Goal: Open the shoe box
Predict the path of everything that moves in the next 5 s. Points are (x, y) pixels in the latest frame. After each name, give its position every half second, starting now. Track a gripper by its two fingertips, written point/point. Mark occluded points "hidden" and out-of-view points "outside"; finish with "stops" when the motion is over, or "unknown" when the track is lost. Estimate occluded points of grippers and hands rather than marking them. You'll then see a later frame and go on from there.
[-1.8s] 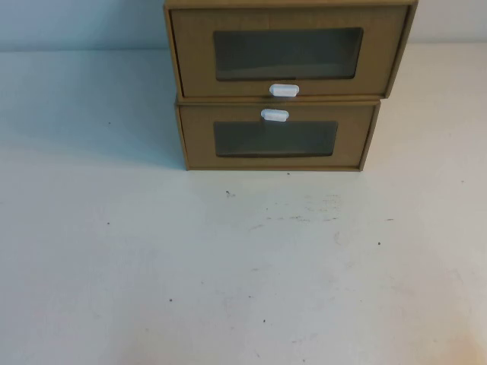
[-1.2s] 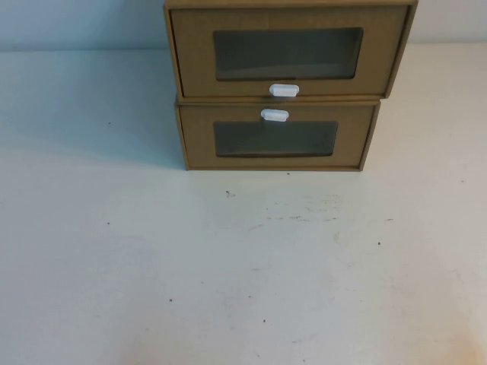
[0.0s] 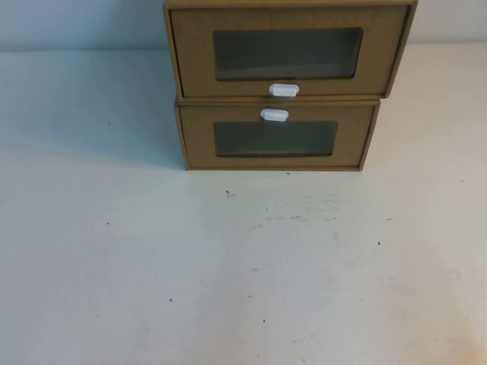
right gripper: outside outside outside outside outside outside outside outside outside (441, 208)/(443, 224) (370, 157)/(363, 180)

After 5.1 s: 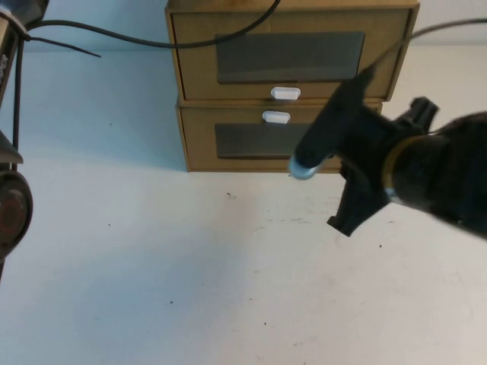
cardboard shoe box drawer with white handle: (290, 54) (291, 59) (292, 62) (293, 61) (293, 60) (293, 60) (295, 66) (299, 75) (304, 84) (306, 116) (307, 148)
cardboard shoe box with window: (278, 137) (279, 141) (280, 144) (280, 144) (280, 144) (280, 144) (282, 147) (284, 151) (287, 154) (288, 174) hidden
right gripper: (352, 144)/(342, 169) (298, 122)/(293, 152) (287, 108)/(281, 136) (286, 96)/(281, 121) (287, 91)/(284, 108) (287, 92)/(285, 103) (290, 100)/(288, 111) (295, 114)/(293, 125) (300, 127)/(298, 139) (297, 176)/(294, 187) (295, 232)/(293, 243)

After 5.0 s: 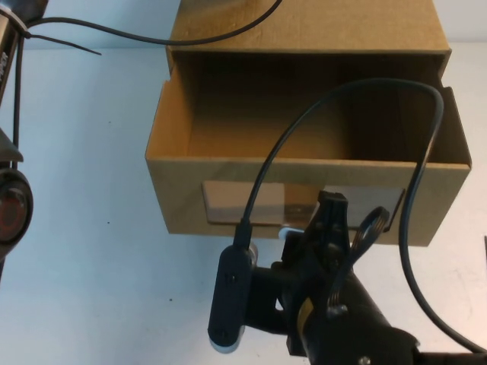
cardboard shoe box drawer with white handle: (307, 148) (310, 158) (308, 163) stops
left gripper: outside outside outside outside outside outside outside outside (14, 302)/(26, 306) (27, 315)/(37, 319) (27, 315)/(37, 319)
right gripper: (295, 232)/(293, 243) (298, 252)/(296, 263) (308, 246)/(299, 285) (321, 259)/(291, 313) (429, 110)/(417, 198) outside outside outside outside outside outside

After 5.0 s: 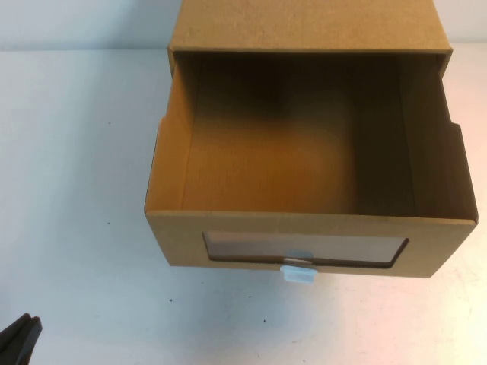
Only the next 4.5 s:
left gripper: (27, 315)/(37, 319) (27, 315)/(37, 319) (27, 315)/(37, 319) (27, 315)/(37, 319) (27, 315)/(37, 319) (27, 315)/(37, 319) (27, 315)/(37, 319) (22, 316)/(32, 321) (8, 328)/(14, 332) (0, 335)/(4, 338)

